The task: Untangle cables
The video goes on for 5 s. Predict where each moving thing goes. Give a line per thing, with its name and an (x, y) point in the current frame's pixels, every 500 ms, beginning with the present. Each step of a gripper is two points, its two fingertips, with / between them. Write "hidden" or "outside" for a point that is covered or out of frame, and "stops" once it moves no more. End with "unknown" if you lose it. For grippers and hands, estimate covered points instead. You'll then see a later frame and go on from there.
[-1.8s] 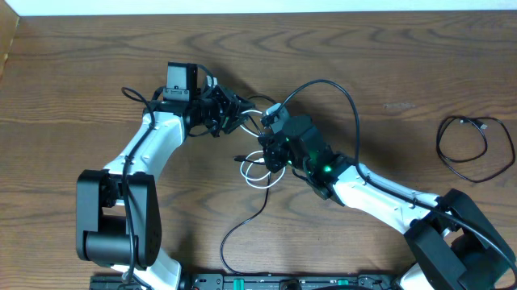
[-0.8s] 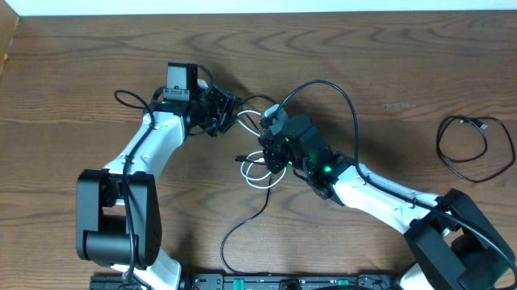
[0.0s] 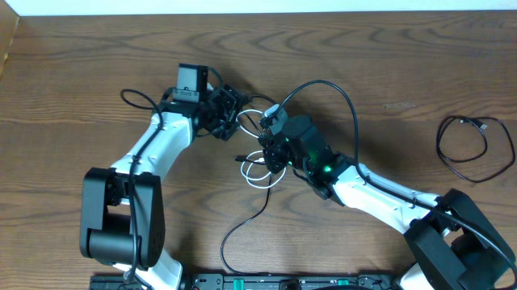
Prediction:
white cable: (259, 155) (259, 156) (259, 156) (259, 156) (259, 156) (260, 155) (260, 154) (260, 154) (260, 150) (254, 145) (243, 147)
long black cable: (253, 179) (253, 180) (253, 180) (253, 180) (253, 180) (253, 179) (253, 179) (253, 179) (258, 179) (274, 174) (301, 165)
robot's left gripper: (239, 123)/(252, 99) (235, 126)/(245, 99) (242, 127)/(245, 108) (240, 123)/(242, 109) (236, 122)/(238, 107) (240, 119)/(240, 111) (240, 121)/(241, 109) (240, 116)/(240, 114) (229, 124)/(229, 123) (206, 142)/(206, 141) (175, 151)/(175, 149)
robot's right gripper: (260, 140)/(260, 140) (261, 141)/(261, 141) (261, 141)/(261, 141) (261, 141)/(261, 141) (261, 141)/(261, 141) (261, 141)/(261, 141) (260, 139)/(260, 139) (259, 138)/(259, 138) (267, 141)/(267, 141) (294, 136)/(294, 136) (330, 134)/(330, 134)

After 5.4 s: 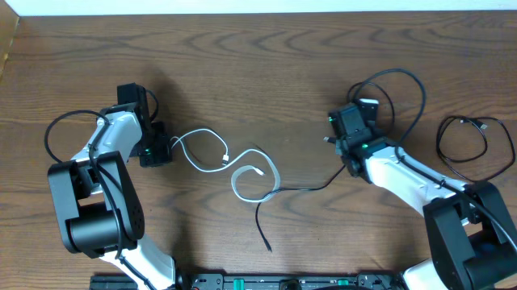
white cable: (230, 165) (227, 164) (225, 164) (230, 155) (240, 144) (242, 148) (237, 147) (234, 146) stops
long black cable: (338, 158) (324, 160) (315, 153) (334, 127) (379, 117) (380, 148) (353, 160) (347, 161) stops
robot's right gripper: (361, 134)/(361, 134) (341, 135)/(341, 135) (316, 126)/(316, 126) (341, 89)/(341, 89) (425, 74)/(425, 74) (403, 110)/(403, 110) (371, 130)/(371, 130) (347, 136)/(361, 137) (305, 142)/(328, 141) (270, 173)/(288, 167) (259, 178)/(261, 178)

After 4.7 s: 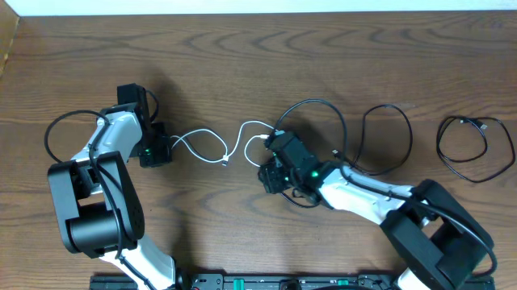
white cable: (233, 145) (228, 144) (224, 143) stops
long black cable: (347, 161) (347, 161) (347, 158) (356, 152) (370, 146) (374, 145) (378, 143) (384, 142) (383, 146) (384, 145) (395, 148)
robot's right gripper: (260, 176)/(276, 170) (257, 177)/(257, 177) (236, 159)/(236, 159) (284, 145)/(284, 145) (309, 142)/(310, 142) (326, 147)/(352, 140) (351, 150)/(387, 149) (366, 151)/(398, 151) (362, 153)/(376, 151) (373, 139)/(373, 138) (392, 114)/(402, 113)

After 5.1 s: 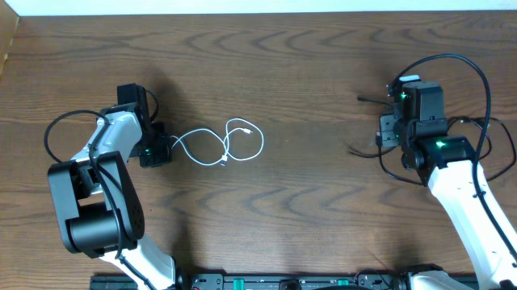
long black cable: (397, 149) (372, 164) (374, 164) (374, 164) (371, 163) (389, 144) (423, 123) (463, 142) (457, 145) (448, 152) (437, 159)
robot's right gripper: (385, 119)/(412, 115) (386, 135)/(429, 137) (384, 154)/(420, 164) (384, 162)/(393, 164) (384, 165)/(384, 165) (407, 102)/(407, 102) (478, 78)/(478, 78) outside outside (459, 123)/(474, 132) (421, 114)/(446, 126)

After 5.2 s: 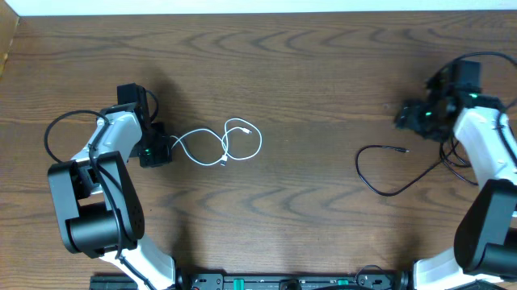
white cable: (221, 143) (221, 143) (221, 143) (222, 141) (223, 138) (224, 135) (239, 136) (258, 139) (263, 139) (262, 140) (258, 140)
long black cable: (433, 162) (434, 161) (445, 150) (457, 140) (462, 141) stops
robot's left gripper: (167, 155)/(167, 154) (167, 155)/(167, 154) (167, 155)/(167, 154) (167, 155)/(167, 154) (167, 155)/(167, 154) (175, 133)/(175, 131) (206, 118)/(207, 117) (235, 118)/(236, 117) (242, 118)/(243, 117) (240, 119)/(243, 116) (229, 123)/(247, 109)
robot's right gripper: (394, 120)/(419, 129) (351, 144)/(370, 147) (362, 150)/(362, 150) (419, 120)/(419, 120) (410, 127)/(444, 131) (358, 127)/(389, 129) (318, 138)/(346, 135) (287, 146)/(318, 137) (276, 151)/(307, 139) (271, 152)/(300, 140) (266, 156)/(294, 144)

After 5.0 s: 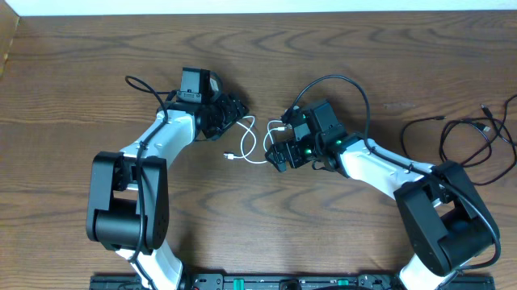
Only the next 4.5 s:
white cable: (258, 140) (257, 140) (256, 140) (256, 140) (256, 141) (255, 143) (252, 145) (248, 146) stops
robot's left gripper: (229, 123)/(247, 109) (218, 122)/(237, 104) (210, 124)/(228, 104) stops
robot's right gripper: (266, 156)/(294, 144) (249, 162)/(275, 146) (241, 154)/(267, 142) (249, 148)/(265, 142) (255, 145)/(258, 144) (255, 151)/(270, 146) (260, 153)/(271, 149) (257, 153)/(267, 149) (247, 153)/(270, 144) (256, 149)/(263, 146)

